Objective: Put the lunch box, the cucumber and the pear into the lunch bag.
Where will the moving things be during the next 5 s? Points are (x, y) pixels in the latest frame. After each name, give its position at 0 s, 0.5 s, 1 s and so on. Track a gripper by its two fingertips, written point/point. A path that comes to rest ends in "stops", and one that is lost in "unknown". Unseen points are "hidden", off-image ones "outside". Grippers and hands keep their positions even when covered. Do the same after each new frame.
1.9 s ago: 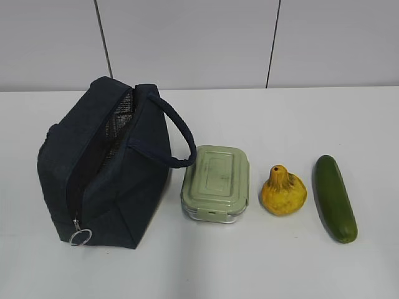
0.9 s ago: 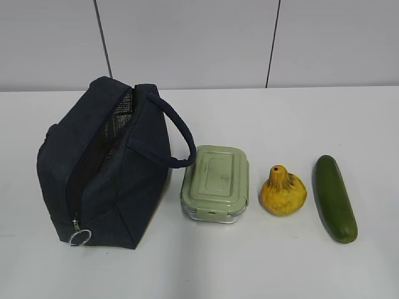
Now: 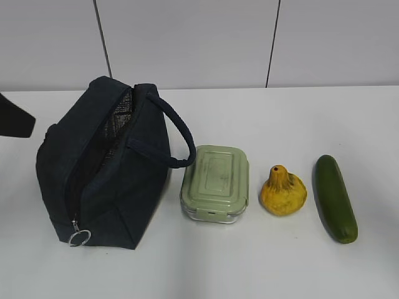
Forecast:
green cucumber: (335, 199) (335, 199) (335, 199) (336, 199) (338, 172) (302, 103) (188, 53) (117, 66) (117, 116) hidden hidden
robot's left gripper: (6, 125)/(30, 128) (38, 114)/(59, 115) (36, 118)/(57, 120) (36, 117)/(57, 119) (34, 124)/(55, 128) (46, 151)/(65, 155) (76, 163)/(76, 163) stops
robot's right gripper: outside (357, 170)/(385, 169) (317, 166)/(352, 165) (314, 193)/(345, 192) (321, 183)/(344, 182) (293, 87)/(314, 89) (166, 26)/(184, 34) (83, 52)/(104, 53) (89, 85)/(115, 80) (199, 72)/(220, 67) (266, 137)/(293, 131)

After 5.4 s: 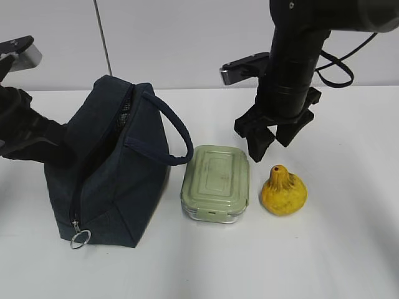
yellow pear: (283, 192) (283, 192) (283, 192) (239, 172) (181, 146) (122, 119) hidden hidden hidden hidden hidden
robot's right gripper: (256, 158)/(280, 145) (272, 188)/(294, 174) (271, 189)/(293, 175) (272, 183)/(282, 177) (261, 124)/(268, 120) (110, 58)/(118, 56) (127, 129)/(134, 126) (148, 90)/(166, 87) (237, 147)/(250, 151) (225, 178)/(248, 193) (221, 179)/(241, 194)

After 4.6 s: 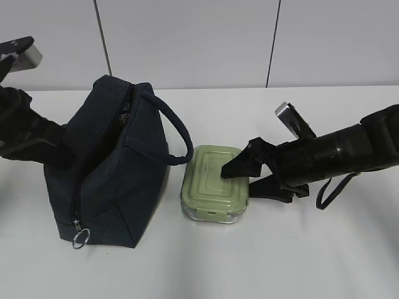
green-lidded lunch box: (215, 184) (214, 184) (222, 175) (201, 147) (141, 96) (128, 103) (143, 137) (122, 124) (114, 135) hidden hidden
robot's right gripper: (222, 176)/(244, 192) (222, 179)/(240, 193) (223, 181)/(235, 191) (257, 122)/(267, 131) (156, 27)/(170, 38) (132, 93)/(148, 97) (163, 138)/(179, 136) (121, 111)/(140, 116) (98, 116)/(126, 120) (137, 114)/(166, 111) (121, 132)/(150, 132)

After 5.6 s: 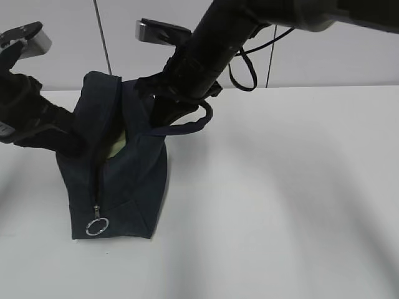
dark blue lunch bag: (115, 157) (164, 155) (180, 161) (183, 163) (184, 164) stops
green-lidded lunch box: (117, 146) (163, 144) hidden hidden hidden hidden hidden hidden hidden hidden hidden
robot's left gripper: (86, 150)/(86, 150) (128, 144)/(128, 144) (148, 149)/(152, 149) (141, 144)/(155, 147) (109, 80)/(126, 85) (95, 73)/(112, 80) (99, 81)/(115, 89) (100, 83)/(116, 91) (100, 84)/(116, 91) stops
robot's right gripper: (152, 128)/(152, 127) (211, 120)/(212, 120) (197, 135)/(209, 134) (191, 111)/(214, 109) (216, 89)/(234, 84) (218, 82)/(232, 79) (217, 161)/(227, 148) (232, 190)/(244, 181) (185, 234)/(199, 220) (152, 281)/(175, 254) (137, 268)/(163, 246)

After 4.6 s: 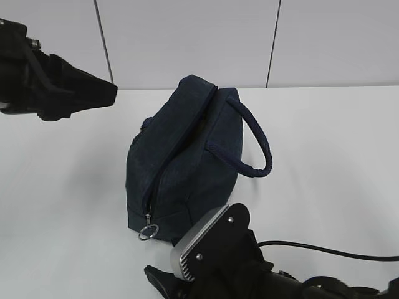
dark blue lunch bag: (186, 165) (186, 165) (186, 165) (186, 165) (186, 165) (186, 165) (186, 165) (187, 165) (187, 164) (183, 161) (180, 159)
robot's left gripper: (101, 86)/(117, 94) (101, 86)/(117, 94) (101, 86)/(117, 94) (101, 86)/(117, 94) (101, 86)/(117, 94) (101, 86)/(117, 94) (101, 87)/(117, 94) (100, 89)/(115, 98) (100, 98)/(114, 108) (90, 157)/(103, 170) (102, 155)/(116, 169)
robot's right gripper: (151, 283)/(174, 256) (136, 265)/(162, 244) (129, 264)/(158, 243) (123, 265)/(152, 244) (126, 263)/(151, 245) (136, 257)/(156, 244) (146, 250)/(146, 250) (149, 256)/(149, 256) (152, 211)/(152, 211) (137, 162)/(137, 162) (133, 141)/(134, 141)

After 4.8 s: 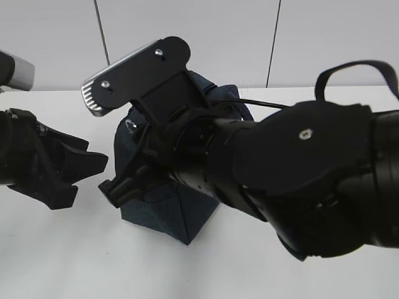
dark blue lunch bag: (180, 159) (179, 160) (181, 161) (184, 164) (185, 168) (184, 171) (184, 169) (182, 169) (180, 166) (177, 164) (157, 146)
robot's left gripper: (95, 151)/(109, 162) (121, 169)/(138, 188) (145, 189)/(146, 191) (146, 190)/(147, 190) (146, 199)/(146, 199) (144, 199)/(146, 201) (117, 83)/(138, 87) (172, 75)/(191, 73) (184, 105)/(199, 104) (189, 100)/(190, 100) (181, 82)/(182, 82)
robot's right gripper: (133, 144)/(133, 143) (133, 145)/(134, 145) (137, 145)/(137, 145) (180, 83)/(180, 82) (221, 67)/(221, 67) (225, 93)/(225, 93) (219, 90)/(219, 90) (217, 90)/(217, 90) (216, 90)/(217, 90) (222, 92)/(222, 92) (220, 111)/(220, 111)

